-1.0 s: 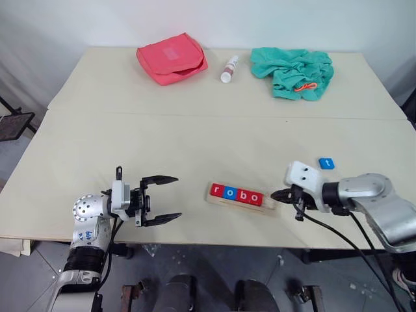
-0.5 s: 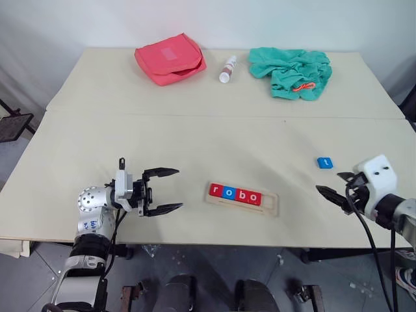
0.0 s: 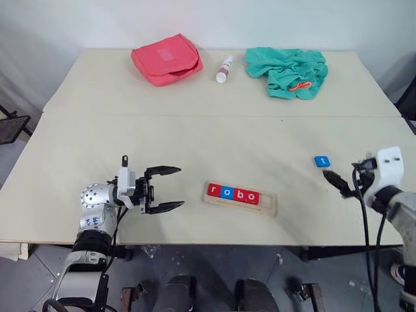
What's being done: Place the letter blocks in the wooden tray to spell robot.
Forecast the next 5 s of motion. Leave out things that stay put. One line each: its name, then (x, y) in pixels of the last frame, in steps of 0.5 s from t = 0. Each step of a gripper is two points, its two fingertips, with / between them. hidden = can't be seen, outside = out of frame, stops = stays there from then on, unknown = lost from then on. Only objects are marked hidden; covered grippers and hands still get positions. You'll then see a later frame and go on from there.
blue letter t block: (322, 161) (322, 162) (322, 163) (314, 182) (310, 200) (309, 201) (309, 201) (309, 198) (310, 194) (300, 185) (269, 199)
left gripper: (181, 170)/(185, 202) (181, 173)/(184, 206) (180, 177)/(182, 210) (180, 174)/(182, 208) (181, 176)/(183, 210) (181, 184)/(183, 219) (180, 192)/(183, 228) (179, 192)/(181, 228) (178, 190)/(181, 226) (177, 189)/(179, 224) (176, 184)/(179, 218)
right gripper: (322, 170)/(351, 164) (318, 164)/(342, 159) (315, 162)/(332, 160) (304, 181)/(320, 179) (300, 196)/(320, 194) (298, 199)/(321, 191) (306, 211)/(315, 187) (306, 211)/(310, 186) (306, 203)/(309, 185) (295, 191)/(298, 178) (265, 205)/(268, 192)

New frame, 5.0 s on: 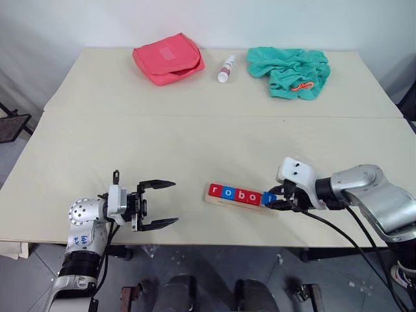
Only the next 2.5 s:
right gripper: (265, 205)/(268, 192) (263, 204)/(266, 190) (259, 211)/(265, 185) (270, 189)/(272, 187) (267, 190)/(268, 188) (269, 193)/(270, 191)

